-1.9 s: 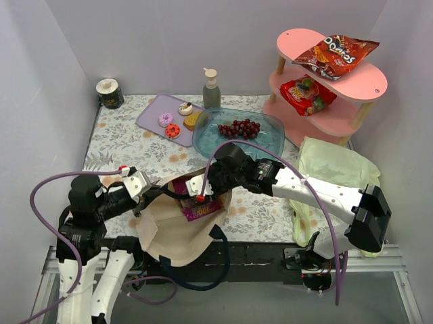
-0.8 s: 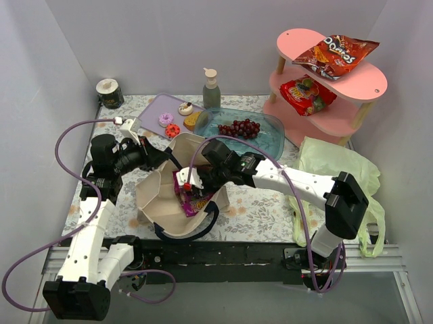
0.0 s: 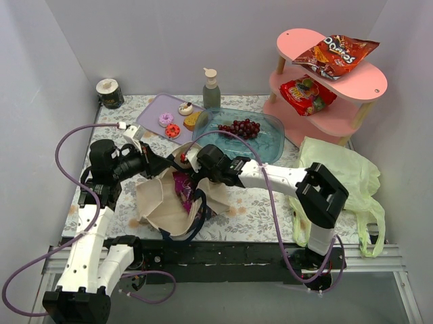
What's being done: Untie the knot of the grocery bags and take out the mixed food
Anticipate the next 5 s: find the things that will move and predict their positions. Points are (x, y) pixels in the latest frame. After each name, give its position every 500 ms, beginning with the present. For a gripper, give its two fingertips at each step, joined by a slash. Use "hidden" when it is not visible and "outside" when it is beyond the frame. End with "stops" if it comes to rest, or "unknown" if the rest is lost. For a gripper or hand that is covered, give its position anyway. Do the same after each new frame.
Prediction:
purple snack bag: (191, 192) (189, 192) (193, 188) (193, 187) (190, 180) (188, 174) (195, 154) (212, 115) (217, 112) (224, 120) (230, 124)
beige tote bag: (181, 192) (181, 189) (181, 180) (183, 180) (185, 179) (184, 176) (177, 172) (163, 167) stops
robot's left gripper: (171, 161)/(171, 161) (169, 158)/(170, 159) (164, 148)/(165, 148) (169, 151)/(170, 151) (168, 153)/(169, 153) (153, 144)/(154, 144) (136, 142)/(138, 143) (131, 99)/(154, 117) (191, 99)/(196, 116) (220, 121)/(221, 124) (226, 117)/(226, 118)
robot's right gripper: (200, 187)/(206, 178) (197, 181)/(197, 181) (192, 184)/(192, 176) (203, 188)/(214, 175) (200, 179)/(200, 179) (202, 181)/(202, 181) (190, 142)/(190, 142) (226, 105)/(226, 105) (228, 110)/(228, 110) (228, 127)/(228, 127) (284, 120)/(293, 104)

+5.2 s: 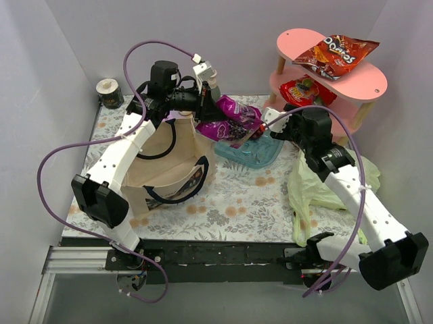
purple snack bag: (230, 122) (229, 123) (230, 127) (228, 131) (226, 130) (238, 125) (279, 128) (300, 110) (308, 113) (312, 116) (317, 115)
red candy bag: (308, 95) (308, 95) (308, 93) (302, 88) (291, 80) stops
robot's left gripper: (226, 116)/(227, 116) (225, 118)/(226, 119) (226, 123)/(227, 124) (223, 126)/(223, 127) (221, 129)/(221, 130) (227, 114)/(228, 115) (276, 118)/(277, 118) (292, 112)/(292, 112) (304, 102)/(304, 101) (304, 110)/(304, 109) (308, 111)/(309, 110)
robot's right gripper: (287, 123)/(296, 108) (291, 113)/(298, 100) (302, 104)/(302, 104) (290, 95)/(290, 95) (282, 92)/(286, 82) (293, 112)/(304, 96) (345, 118)/(372, 105) (381, 108)/(413, 98) (375, 104)/(404, 92) (376, 98)/(406, 88) (373, 89)/(402, 77)

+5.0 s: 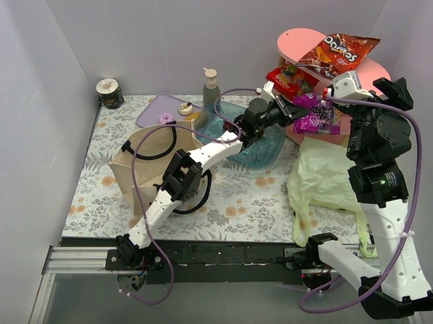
purple snack bag: (317, 115) (315, 113) (312, 111) (310, 109) (311, 104) (313, 101) (315, 103) (320, 100) (324, 99) stops
robot's left gripper: (308, 111)/(309, 110) (307, 100)/(308, 100) (303, 104)/(306, 99) (299, 115)/(303, 110) (303, 112)/(304, 112) (307, 100)/(307, 100) (305, 112)/(313, 102) (296, 116)/(305, 104) (287, 117)/(297, 103) (278, 120)/(289, 105) (240, 117)/(254, 115)
robot's right gripper: (373, 89)/(401, 78) (338, 135)/(357, 118) (332, 140)/(346, 127) (334, 126)/(343, 120) (338, 119)/(349, 114) (348, 115)/(363, 109) (317, 122)/(342, 108) (303, 126)/(324, 112) (311, 120)/(330, 107) (316, 117)/(336, 107) (321, 118)/(339, 106)

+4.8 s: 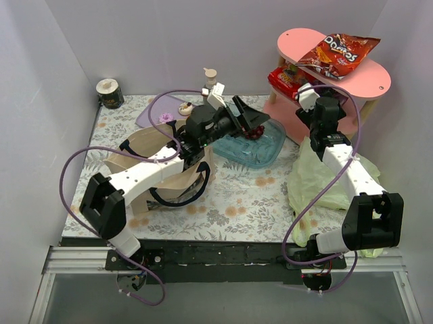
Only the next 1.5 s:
robot's left gripper: (255, 122)/(268, 115) (222, 107)/(238, 113) (199, 94)/(220, 103) (177, 104)/(199, 113)
robot's right gripper: (319, 117)/(337, 106) (324, 118)/(344, 105) (296, 140)/(314, 123) (271, 109)/(292, 100)

